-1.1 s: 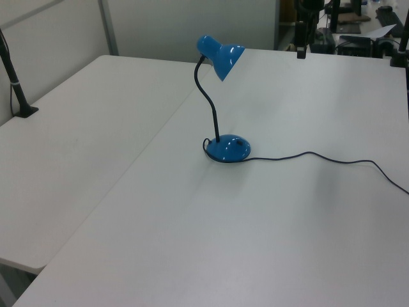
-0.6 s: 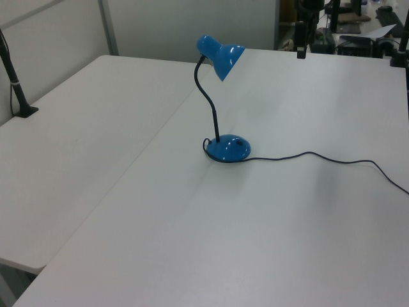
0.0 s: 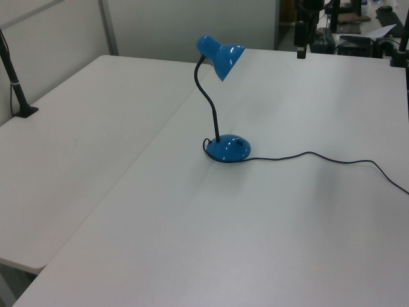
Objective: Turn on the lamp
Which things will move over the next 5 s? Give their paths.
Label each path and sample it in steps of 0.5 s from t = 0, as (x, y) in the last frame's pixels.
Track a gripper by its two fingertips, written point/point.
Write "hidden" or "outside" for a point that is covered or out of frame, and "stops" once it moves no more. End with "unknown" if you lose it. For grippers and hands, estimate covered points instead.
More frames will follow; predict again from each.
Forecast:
gripper: (311, 44)/(302, 59) (310, 45)/(303, 59) (306, 56)/(306, 58) (301, 71)/(301, 71) (279, 106)/(279, 106) (253, 127)/(253, 127) (241, 135)/(241, 135) (238, 140)/(238, 140) (238, 143)/(238, 143) (237, 142)/(237, 142) (235, 139)/(235, 139)

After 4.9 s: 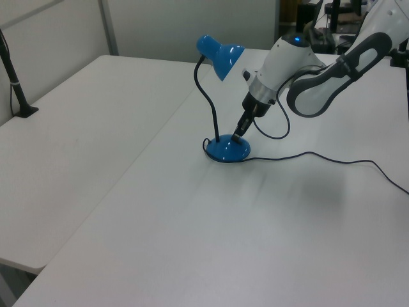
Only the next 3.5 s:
gripper: (235, 139)/(235, 139) (236, 139)/(236, 139) (238, 140)/(238, 140) (238, 140)/(238, 141) (237, 141)/(237, 141) (237, 141)/(237, 141) (263, 132)/(263, 132) (305, 81)/(302, 87)

